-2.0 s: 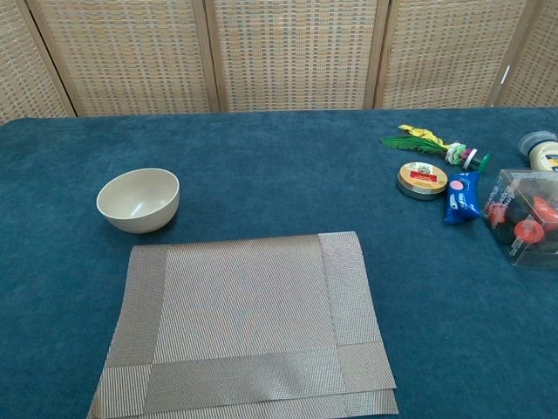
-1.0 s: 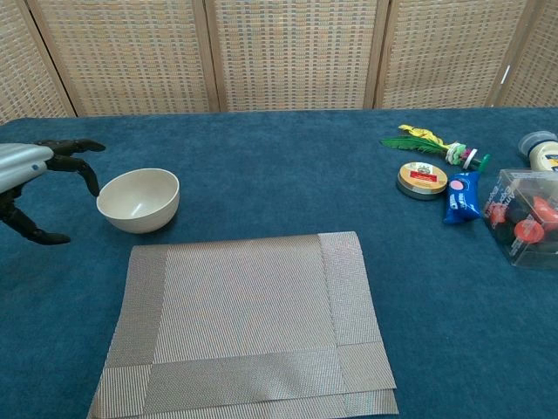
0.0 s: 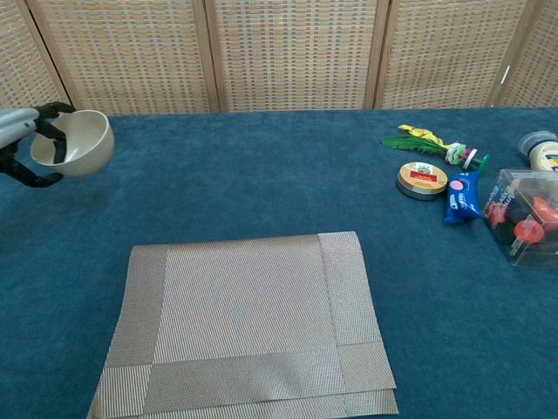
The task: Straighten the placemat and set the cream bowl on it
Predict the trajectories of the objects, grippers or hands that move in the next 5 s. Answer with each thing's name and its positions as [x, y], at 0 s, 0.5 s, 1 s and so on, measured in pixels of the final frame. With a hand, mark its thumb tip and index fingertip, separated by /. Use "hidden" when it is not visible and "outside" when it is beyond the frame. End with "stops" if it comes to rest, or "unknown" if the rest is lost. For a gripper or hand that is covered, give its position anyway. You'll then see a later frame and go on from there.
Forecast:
cream bowl: [73, 143] [9, 163] [0, 184] stops
left robot hand: [61, 175]/[58, 162] [0, 182]/[0, 168] outside [77, 271]/[108, 226] [88, 381]/[112, 356] [81, 407]/[112, 383] [87, 417]/[118, 395] [102, 413]/[126, 396] [112, 402]/[125, 393] [114, 391]/[120, 386] [154, 258]/[157, 252]

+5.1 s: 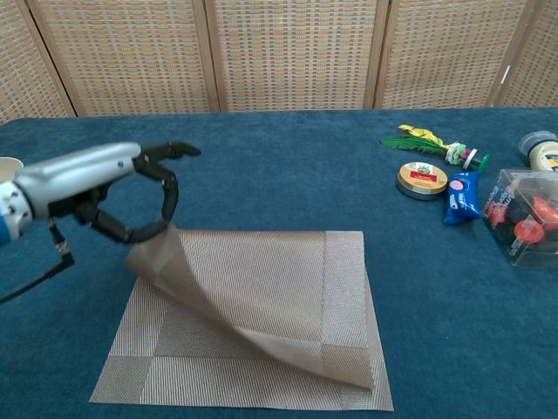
grey woven placemat: [248, 321] [240, 264] [218, 270] [218, 270] [218, 270] [218, 270] [218, 270] [217, 269] [214, 266] stops
left robot hand: [164, 225]/[167, 219] [124, 119]/[126, 113] [65, 152]/[44, 95] outside outside outside outside outside outside outside outside
right robot hand: outside outside outside outside [470, 292]/[376, 189] [387, 306]/[299, 226] [380, 316]/[293, 243] [374, 318]/[290, 247] [353, 305]/[281, 243] [339, 287]/[294, 250] [335, 272]/[329, 273]

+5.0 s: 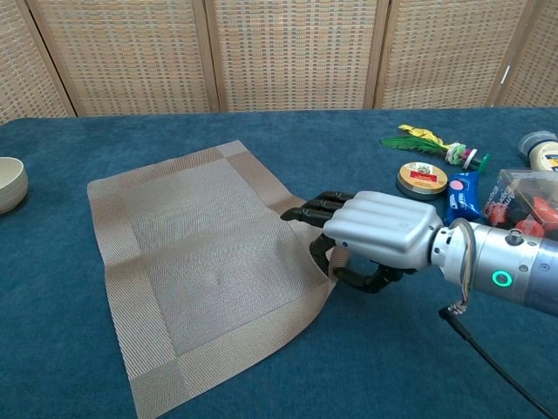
grey woven placemat: [212, 267] [250, 293] [343, 284] [346, 261] [336, 256] [333, 258] [333, 258] [333, 258] [333, 258] [335, 256] [341, 256]
left robot hand: outside outside outside outside outside outside [10, 243]/[76, 155] [117, 310]/[174, 263] [127, 326]/[179, 289] [152, 329]/[195, 301] [164, 327]/[203, 305]
right robot hand: [335, 272]/[329, 273] [397, 292]/[393, 303] [458, 197]/[451, 207] [419, 137]/[409, 145] [436, 109]/[377, 85] outside outside outside outside outside outside

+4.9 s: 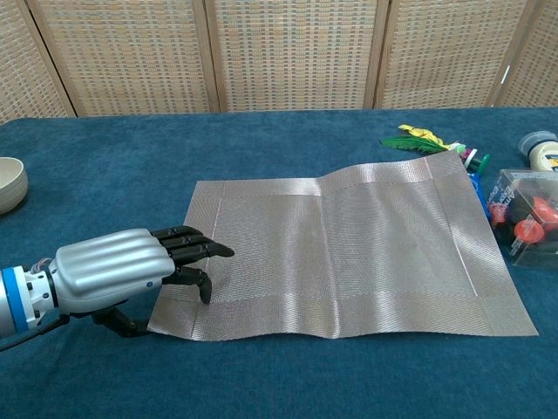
cream bowl: [0, 185] [0, 185] [0, 185] [0, 185] [0, 185] [0, 185] [0, 185] [0, 185] [0, 185] [0, 185] [4, 171]
grey woven placemat: [341, 256] [341, 256] [343, 263] [303, 309] [281, 316] [271, 323] stops
left robot hand: [162, 327]/[206, 302] [171, 327]/[192, 317] [188, 335]/[194, 332] [112, 395]/[126, 391] [84, 374]/[96, 370] [68, 384]/[81, 380] [20, 390]/[137, 277] outside outside outside outside

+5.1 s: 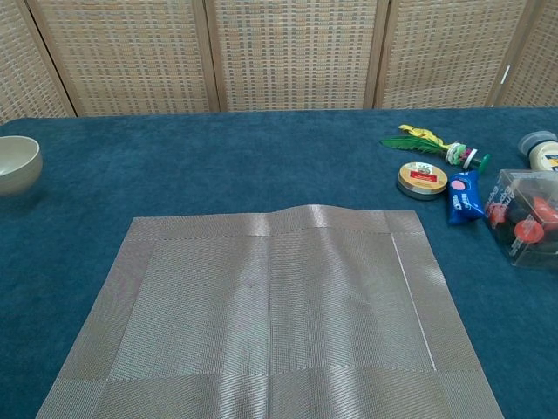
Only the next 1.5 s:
cream bowl: [5, 166] [110, 134] [256, 248] [263, 282]
left robot hand: outside [82, 164]/[83, 151] [208, 272]/[214, 267] [206, 314]/[252, 267]

